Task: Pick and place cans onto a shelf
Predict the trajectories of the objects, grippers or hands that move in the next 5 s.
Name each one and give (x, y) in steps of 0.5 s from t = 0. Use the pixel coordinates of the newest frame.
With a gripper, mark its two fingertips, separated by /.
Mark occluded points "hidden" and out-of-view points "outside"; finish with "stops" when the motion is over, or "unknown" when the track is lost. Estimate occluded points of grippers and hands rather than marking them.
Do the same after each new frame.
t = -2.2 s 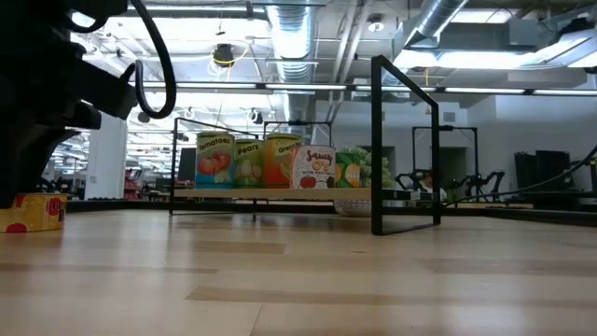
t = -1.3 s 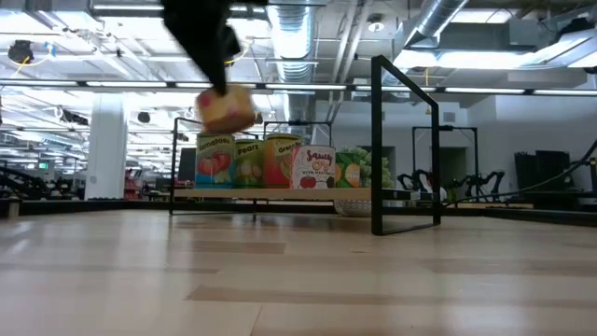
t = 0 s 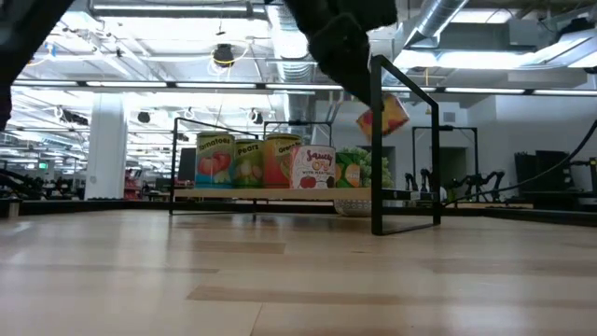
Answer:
yellow pineapple rings can: (382, 118) (372, 150) (358, 158) (347, 168) (343, 171) (339, 173) stops
robot's left gripper: (382, 108)/(382, 108) (360, 144)/(360, 144) (355, 142)/(355, 142) (348, 145)/(346, 145) (324, 109)/(322, 107) (231, 71)/(227, 65) (79, 49)/(68, 44) outside (72, 63)/(64, 57) (104, 72)/(99, 67) (131, 79)/(127, 75)

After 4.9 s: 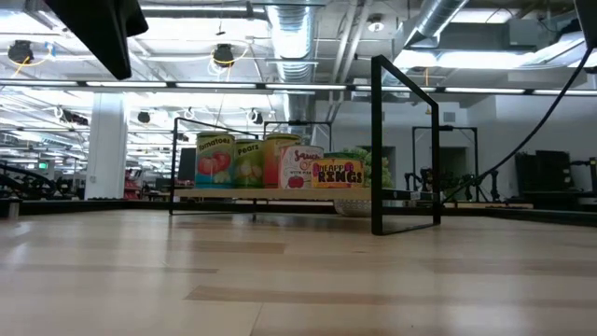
light blue and pink can: hidden hidden (499, 157) hidden (369, 90) (383, 144) (379, 161) (383, 171) (377, 176) stops
robot's left gripper: (126, 76)/(122, 72) (148, 85)/(145, 82) (137, 83)/(133, 79) (130, 75)/(126, 72) (138, 75)/(136, 71) (148, 74)/(147, 71) (148, 74)/(147, 71) (149, 73)/(147, 69) (149, 72)/(148, 69) (150, 72)/(148, 69) (86, 61)/(80, 56)
robot's right gripper: outside outside (486, 161)/(486, 161) outside (366, 97)/(366, 97) (380, 151)/(380, 151) (376, 168)/(376, 168) (378, 169)/(378, 170) (381, 169)/(381, 171) (357, 83)/(359, 90) (297, 86)/(302, 95)

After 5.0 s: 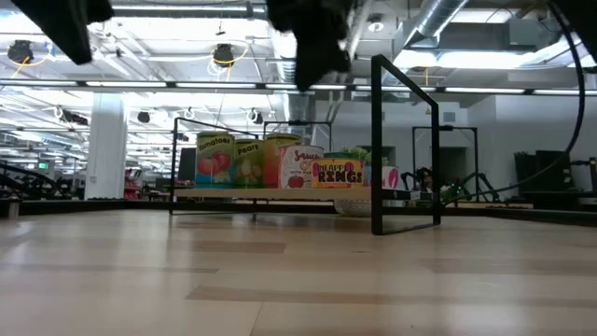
robot's left gripper: (86, 61)/(80, 56) (68, 69)/(64, 64) (67, 69)/(63, 64) (68, 69)/(64, 64) (72, 68)/(68, 64) (72, 69)/(68, 64) (73, 67)/(69, 62) (76, 67)/(72, 62) (78, 64)/(75, 58) stops
robot's right gripper: (297, 86)/(302, 95) (295, 141)/(300, 145) (292, 144)/(297, 146) (292, 144)/(297, 146) (298, 158)/(304, 160) (290, 158)/(296, 160) (309, 117)/(314, 120) (294, 114)/(297, 120) (300, 162)/(305, 164) (299, 168)/(304, 168) (313, 169)/(318, 167)

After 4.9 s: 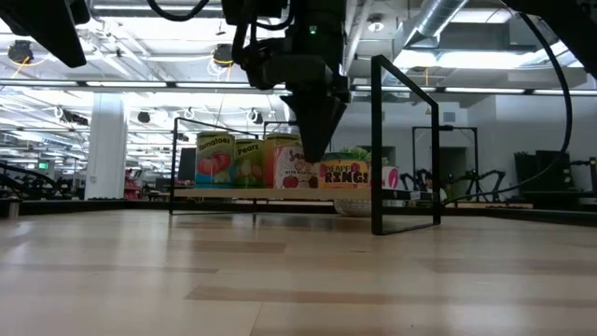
robot's left gripper: (78, 63)/(75, 57) (80, 62)/(76, 57) (84, 62)/(80, 56) (82, 62)/(79, 57) (16, 65)/(6, 58) outside outside outside (189, 14)/(187, 8) (182, 70)/(180, 66) (169, 77)/(167, 72)
robot's right gripper: (313, 169)/(318, 167) (310, 158)/(315, 158) (311, 45)/(316, 53) outside outside outside outside outside outside outside outside/(562, 21)

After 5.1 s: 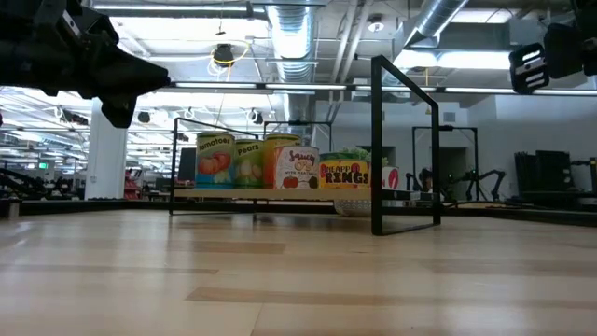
robot's left gripper: (168, 79)/(166, 74) (165, 77)/(163, 73) (164, 78)/(163, 73) (164, 100)/(163, 96) (155, 100)/(153, 97) (151, 102)/(147, 100) (156, 114)/(153, 112) (161, 109)/(158, 107) (158, 126)/(156, 125) (159, 124)/(156, 123) (157, 89)/(155, 87)
robot's right gripper: (593, 10)/(556, 27) (559, 34)/(530, 48) (494, 56)/(479, 65) (479, 76)/(468, 83) (479, 79)/(468, 87) (479, 80)/(468, 88) (476, 87)/(466, 94) (474, 95)/(465, 102) (474, 95)/(465, 102) (474, 95)/(465, 102) (477, 82)/(467, 90)

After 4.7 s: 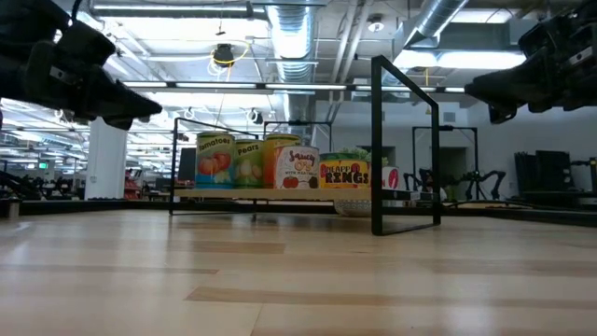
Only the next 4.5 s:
robot's left gripper: (159, 112)/(156, 111) (155, 78)/(153, 76) stops

